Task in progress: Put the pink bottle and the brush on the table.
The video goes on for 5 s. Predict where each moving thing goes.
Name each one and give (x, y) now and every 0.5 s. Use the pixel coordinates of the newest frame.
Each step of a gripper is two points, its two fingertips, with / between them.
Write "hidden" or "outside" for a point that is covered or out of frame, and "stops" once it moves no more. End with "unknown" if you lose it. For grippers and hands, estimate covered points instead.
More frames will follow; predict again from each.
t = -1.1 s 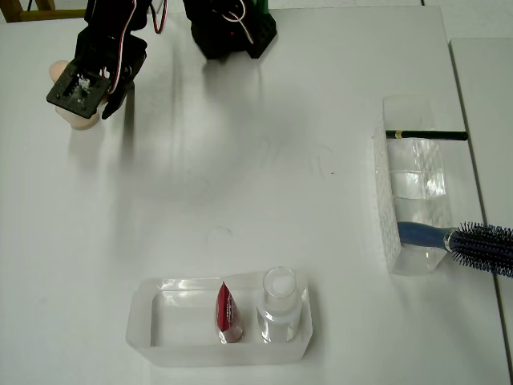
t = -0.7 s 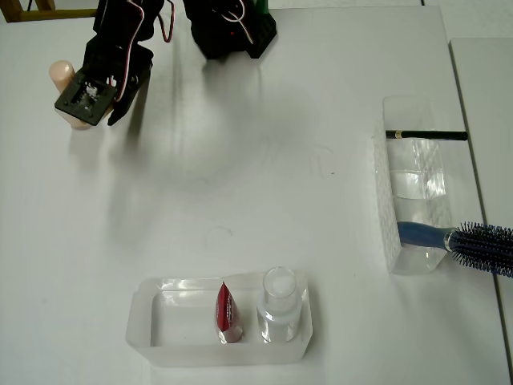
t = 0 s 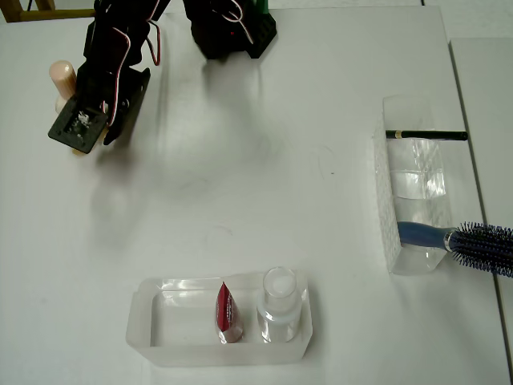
makeup brush with black and gold handle: (109, 118) (123, 132) (120, 128) (117, 132) (112, 150) (116, 150) (130, 149) (139, 149) stops
gripper: (94, 140)/(97, 142) (106, 154)/(109, 156) (111, 152)/(115, 153) (114, 155)/(117, 156) (108, 159)/(125, 163) (110, 155)/(143, 163) (99, 150)/(145, 162) (80, 135)/(133, 156) (94, 157)/(121, 186) (150, 161)/(154, 162) (209, 142)/(209, 142)

